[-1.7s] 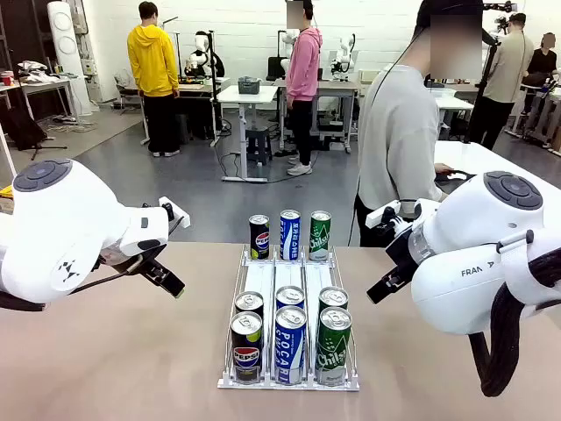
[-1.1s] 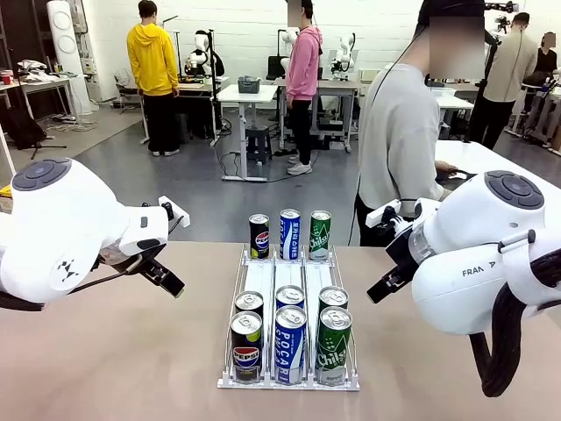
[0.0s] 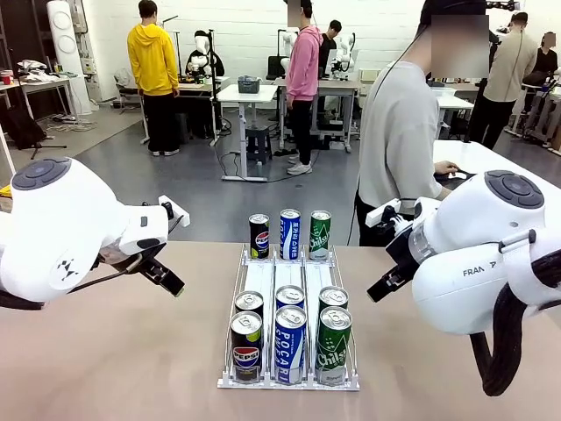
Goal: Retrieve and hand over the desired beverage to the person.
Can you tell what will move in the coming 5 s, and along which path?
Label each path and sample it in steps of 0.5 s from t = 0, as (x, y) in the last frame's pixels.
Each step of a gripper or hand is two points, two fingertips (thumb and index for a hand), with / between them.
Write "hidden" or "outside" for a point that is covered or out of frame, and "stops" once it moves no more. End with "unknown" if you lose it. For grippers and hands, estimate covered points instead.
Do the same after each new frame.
black serving tray: (485, 190) (485, 190) (485, 190) (486, 169) (472, 168) (443, 173) (401, 171) (334, 167) (315, 168) (301, 169) (291, 169)
hand on the left: outside outside (500, 208)/(494, 216) (486, 182)/(482, 191) (469, 185)/(461, 192) (408, 181)/(402, 187) (344, 165)/(341, 175) (276, 158)/(273, 167) (257, 155)/(253, 164) (241, 151)/(239, 162) (228, 149)/(227, 162)
hand on the right: (448, 172)/(460, 169) (445, 172)/(455, 170) (443, 172)/(451, 170) (440, 155)/(448, 153) (435, 151)/(446, 149) (437, 154)/(449, 155) (428, 158)/(437, 164) (379, 156)/(387, 167) (369, 157)/(373, 169) (364, 156)/(366, 171) (358, 155)/(359, 172)
robot's left gripper: (176, 292)/(149, 271) (154, 223)/(123, 197) (151, 167)/(116, 139) (144, 173)/(115, 152) (16, 137)/(18, 140) outside stops
robot's right gripper: (401, 275)/(372, 295) (447, 203)/(409, 228) (493, 165)/(447, 195) (495, 177)/(459, 203) outside outside stops

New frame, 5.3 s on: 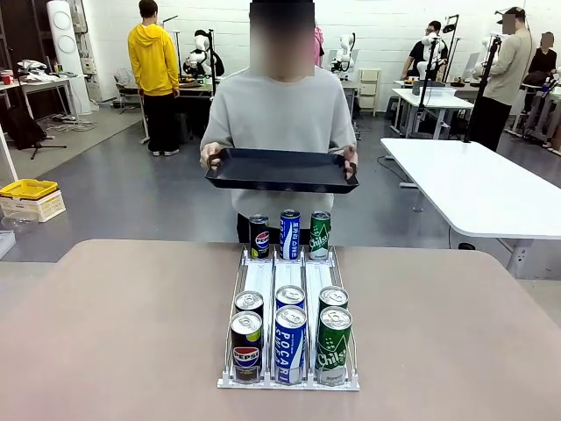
black serving tray: (281, 171) (279, 173) (283, 173) (286, 171) (288, 169) (291, 168) (291, 168) (293, 170) stops
black Pepsi can: (259, 237) (259, 237) (259, 237) (259, 237) (259, 237) (259, 237) (259, 237) (260, 236) (262, 214) (264, 192) (263, 179)
hand on the left: (216, 150)/(216, 163) (213, 154)/(211, 167) (216, 153)/(216, 167) (221, 152)/(217, 167) (225, 151)/(219, 168) (230, 149)/(221, 168) (250, 194)/(265, 201) (252, 213)/(273, 219) (253, 194)/(274, 198) (254, 172)/(275, 175) (253, 158)/(275, 162)

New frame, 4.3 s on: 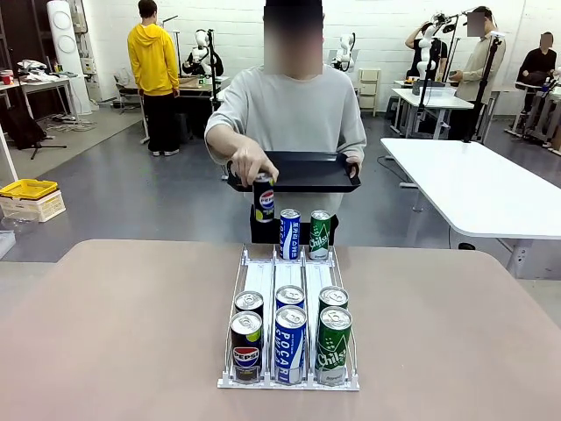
black Pepsi can: (264, 197) (263, 184) (263, 172) (262, 159) (261, 210) (260, 225) (259, 231) (258, 236) stops
hand on the left: (254, 177)/(275, 181) (254, 163)/(275, 167) (253, 150)/(275, 154) (252, 136)/(275, 140) (251, 189)/(272, 194) (242, 187)/(256, 199) (231, 173)/(235, 192) (223, 161)/(219, 187) outside outside outside
robot's left gripper: outside outside outside (31, 151)/(19, 145) (137, 202)/(105, 184) (146, 201)/(111, 185) (146, 201)/(111, 185) (209, 246)/(152, 241) (256, 296)/(201, 305) (261, 306)/(208, 313) (261, 308)/(207, 314)

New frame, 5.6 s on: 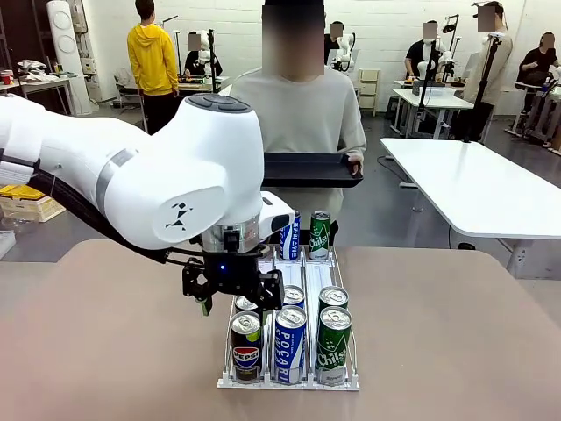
black Pepsi can: (247, 347) (247, 347) (247, 347) (247, 347) (247, 347) (247, 347) (247, 347) (246, 347) (245, 346) (244, 307) (242, 242)
black Pepsi can: (250, 324) (250, 324) (250, 324) (250, 324) (250, 324) (250, 324) (250, 324) (250, 324) (250, 324) (249, 330) (248, 340)
robot's left gripper: (261, 322)/(209, 312) (261, 322)/(211, 315) (266, 324)/(215, 323) (263, 324)/(213, 325) (261, 326)/(211, 327) (263, 328)/(213, 329) (265, 331)/(215, 332) (247, 336)/(237, 336) (244, 336)/(244, 336) (259, 325)/(227, 324) (259, 250)/(220, 248)

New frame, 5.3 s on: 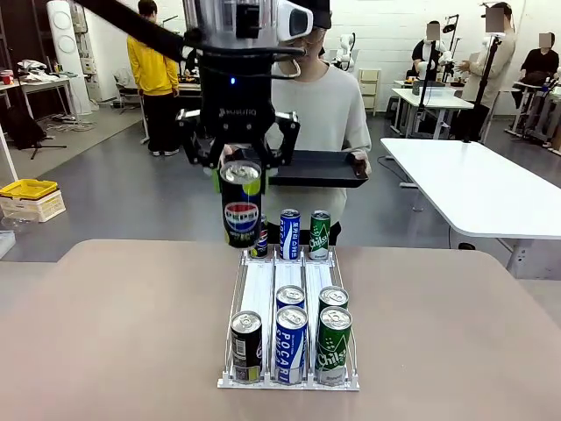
black serving tray: (298, 168) (292, 171) (284, 177) (287, 207) (286, 212) (284, 215) (284, 215) (286, 215) (287, 214) stops
black Pepsi can: (241, 203) (242, 191) (248, 185) (249, 188) (249, 188) (248, 189) (249, 189) (246, 175) (248, 179) (250, 188) (253, 195)
hand on the left: (232, 149)/(230, 162) (228, 152)/(223, 166) (215, 159)/(209, 175) (211, 185)/(202, 205) (208, 194)/(200, 214) (207, 198)/(198, 218) (206, 198)/(197, 218) (207, 196)/(200, 216) (207, 194)/(202, 214) stops
hand on the right: (355, 157)/(360, 171) (357, 156)/(361, 174) (359, 159)/(361, 181) (365, 185)/(371, 212) (366, 190)/(371, 216) (365, 192)/(371, 218) (365, 191)/(371, 218) (370, 193)/(374, 220) (371, 193)/(375, 218) stops
robot's left gripper: (262, 194)/(222, 193) (261, 178)/(227, 177) (265, 172)/(231, 170) (266, 173)/(232, 172) (266, 173)/(232, 172) (266, 173)/(232, 172) (266, 174)/(232, 172) (261, 160)/(231, 159) (260, 160)/(233, 160) (263, 173)/(237, 173) (266, 182)/(240, 181)

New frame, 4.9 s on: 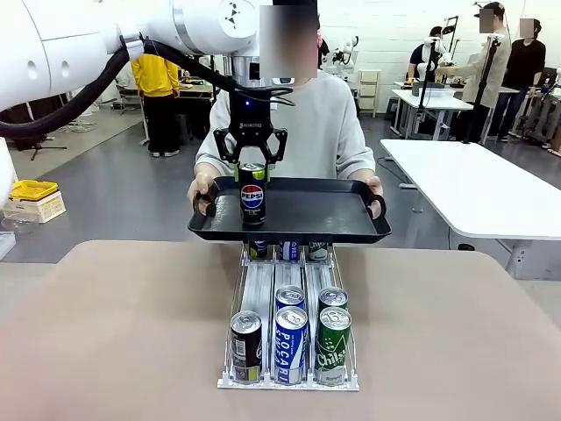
black serving tray: (289, 210) (289, 212) (290, 210) (293, 195) (296, 180) (299, 164) (295, 167) (291, 169) (288, 171) stops
black Pepsi can: (252, 195) (253, 197) (253, 196) (256, 180) (259, 165) (262, 149) (262, 152) (263, 156) (263, 158) stops
hand on the left: (206, 191)/(204, 211) (206, 194)/(204, 214) (207, 191)/(205, 212) (214, 176)/(212, 195) (221, 161)/(219, 177) (228, 146)/(226, 160) (230, 152)/(225, 165) (231, 158)/(224, 170) (232, 162)/(223, 174) stops
hand on the right: (372, 190)/(376, 213) (369, 193)/(374, 216) (371, 190)/(376, 214) (366, 177)/(371, 198) (361, 163)/(366, 182) (356, 150)/(361, 167) (351, 155)/(358, 170) (345, 161)/(354, 173) (343, 164)/(353, 177) (346, 166)/(355, 181) (345, 172)/(357, 183)
robot's left gripper: (266, 181)/(240, 180) (271, 183)/(235, 181) (274, 181)/(233, 179) (274, 177)/(231, 174) (263, 146)/(213, 137) (220, 208)/(173, 199) (200, 232)/(154, 226) (204, 233)/(158, 227) (204, 233)/(158, 226) (129, 231)/(101, 222) (42, 206)/(34, 201)

